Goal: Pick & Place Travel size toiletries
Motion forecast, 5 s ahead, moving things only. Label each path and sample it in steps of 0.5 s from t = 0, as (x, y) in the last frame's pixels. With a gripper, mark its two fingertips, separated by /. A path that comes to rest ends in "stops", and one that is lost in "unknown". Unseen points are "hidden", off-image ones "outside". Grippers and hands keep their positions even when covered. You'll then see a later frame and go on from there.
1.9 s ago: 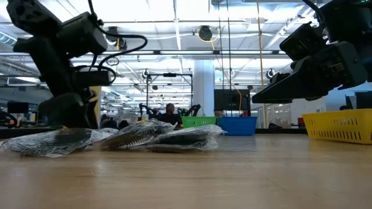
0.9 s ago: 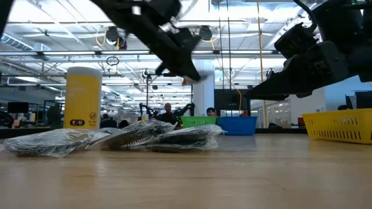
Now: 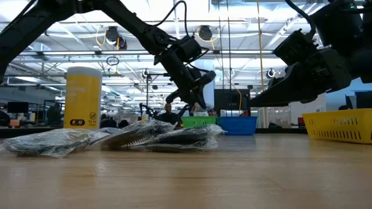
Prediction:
robot's left gripper: (204, 110)/(206, 110) (202, 113)/(208, 110) (212, 86)/(220, 82) (177, 64)/(180, 58) (138, 90)/(138, 84) (122, 101)/(120, 97) (124, 99)/(123, 94) (125, 98)/(124, 94) (125, 97)/(125, 93) (128, 93)/(127, 88) (105, 98)/(101, 96)
robot's right gripper: (255, 102)/(248, 106) (255, 102)/(248, 106) (256, 107)/(250, 110) (256, 106)/(250, 110) (252, 96)/(247, 101) (252, 94)/(246, 100) (252, 94)/(246, 100) (252, 94)/(246, 100) (252, 94)/(246, 100) (252, 94)/(246, 100) (250, 71)/(243, 85)

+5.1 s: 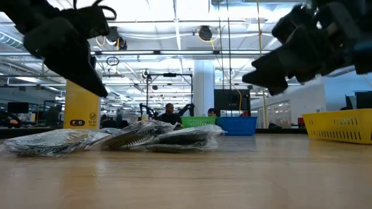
small clear toiletry packet: (100, 136) (100, 136) (97, 136) (122, 122) (189, 92) hidden hidden hidden hidden hidden hidden
round black brush in plastic wrap: (184, 136) (184, 136) (184, 136) (184, 136) (184, 136) (184, 136) (184, 136) (184, 136) (184, 136) (184, 136) (177, 127)
round black brush in plastic wrap: (177, 145) (177, 145) (177, 145) (177, 145) (177, 145) (177, 145) (177, 145) (177, 145) (177, 145) (177, 145) (170, 140)
robot's left gripper: (108, 96)/(106, 95) (111, 115)/(118, 112) (115, 139)/(120, 139) (149, 125)/(150, 124) (213, 77)/(214, 75) (212, 99)/(215, 98) (208, 100)/(216, 97) (180, 60)/(186, 58) (166, 82)/(165, 76) (162, 109)/(161, 105) (166, 131)/(166, 129)
robot's right gripper: (251, 65)/(242, 79) (249, 85)/(242, 91) (251, 89)/(244, 94) (267, 102)/(257, 106) (267, 103)/(256, 105) (274, 107)/(263, 111) (273, 103)/(262, 108) (274, 105)/(262, 107) (257, 99)/(245, 98) (231, 146)/(202, 122) (198, 139)/(182, 115)

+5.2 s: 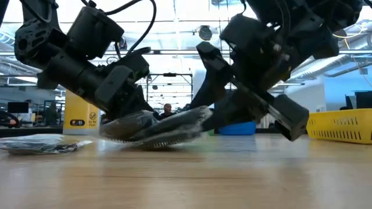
round black brush in plastic wrap: (174, 123) (202, 115) (218, 108) (223, 103) (223, 105) (223, 111) (223, 118) (220, 134) (223, 132) (221, 125) (227, 112)
round black brush in plastic wrap: (166, 138) (197, 128) (217, 117) (224, 111) (225, 114) (226, 116) (226, 122) (223, 144) (227, 144) stops
round black brush in plastic wrap: (129, 128) (134, 139) stops
robot's left gripper: (167, 130)/(167, 128) (168, 118)/(167, 116) (200, 68)/(200, 67) (206, 80)/(206, 76) (205, 80)/(205, 80) (204, 82)/(204, 82) (204, 79)/(204, 79) (205, 76)/(205, 76) (191, 126)/(191, 126) (197, 131)/(198, 131) (189, 92)/(189, 92)
robot's right gripper: (194, 128)/(185, 115) (220, 113)/(218, 112) (240, 95)/(239, 94) (242, 94)/(242, 94) (243, 95)/(242, 94) (253, 86)/(245, 88) (246, 91)/(243, 91) (232, 106)/(227, 101) (249, 138)/(232, 117) (227, 124)/(219, 111) (224, 99)/(224, 99)

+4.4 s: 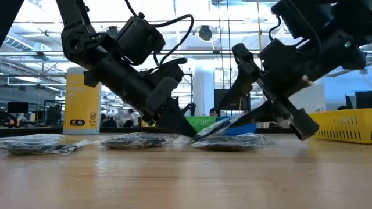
round black brush in plastic wrap: (220, 127) (226, 114) (231, 102) (235, 101) (233, 111) (235, 123) hidden hidden hidden hidden hidden
robot's left gripper: (195, 135)/(195, 135) (199, 101)/(200, 100) (172, 86)/(172, 86) (178, 86)/(178, 86) (178, 86)/(178, 86) (178, 86)/(178, 86) (179, 87)/(179, 87) (178, 89)/(179, 89) stops
robot's right gripper: (228, 127)/(218, 110) (222, 112)/(222, 111) (246, 70)/(246, 70) (245, 98)/(245, 98) (241, 110)/(241, 110) (245, 113)/(249, 115) (247, 109)/(249, 110) (247, 123)/(247, 123) (241, 125)/(241, 125) (240, 109)/(240, 109) (238, 131)/(238, 131)

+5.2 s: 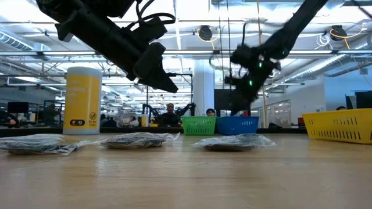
round black brush in plastic wrap: (230, 142) (230, 142) (230, 142) (230, 142) (228, 140) (226, 139) (227, 137) (227, 125) (232, 106) (235, 97) (233, 105)
robot's left gripper: (177, 90)/(178, 90) (177, 90)/(178, 90) (196, 101)/(196, 100) (198, 134)/(198, 134) (198, 127)/(199, 127) (196, 138)/(197, 137) (198, 136)/(199, 136) (201, 148)/(201, 148) (188, 120)/(189, 120) (178, 104)/(178, 104) (179, 103)/(180, 103)
robot's right gripper: (233, 120)/(233, 120) (225, 83)/(225, 83) (287, 125)/(274, 123) (274, 157)/(246, 132) (266, 158)/(241, 126) (275, 154)/(253, 122) (261, 154)/(239, 129) (230, 137)/(218, 119) (233, 116)/(232, 115) (243, 80)/(244, 80) (237, 107)/(239, 108)

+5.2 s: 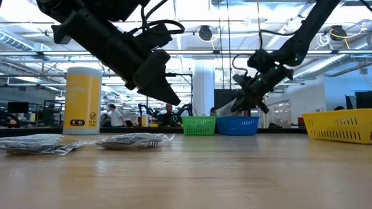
round black brush in plastic wrap: (131, 141) (131, 141) (131, 141) (131, 141) (131, 141) (131, 141) (136, 141) (148, 141) (166, 136) (178, 130) (191, 121)
robot's left gripper: (179, 103)/(180, 103) (179, 103)/(180, 103) (180, 102)/(180, 102) (180, 102)/(180, 102) (179, 102)/(180, 102) (165, 84)/(165, 84) (100, 132)/(100, 132) (121, 136)/(121, 136) (145, 151)/(146, 152) (151, 153)/(152, 153) (159, 139)/(160, 139)
robot's right gripper: (234, 113)/(235, 114) (235, 108)/(242, 114) (241, 101)/(245, 103) (240, 126)/(241, 126) (231, 99)/(232, 99) (229, 94)/(229, 94) (226, 101)/(224, 100) (182, 137)/(172, 117) (188, 146)/(174, 121) (206, 148)/(190, 126) (189, 126)/(188, 124)

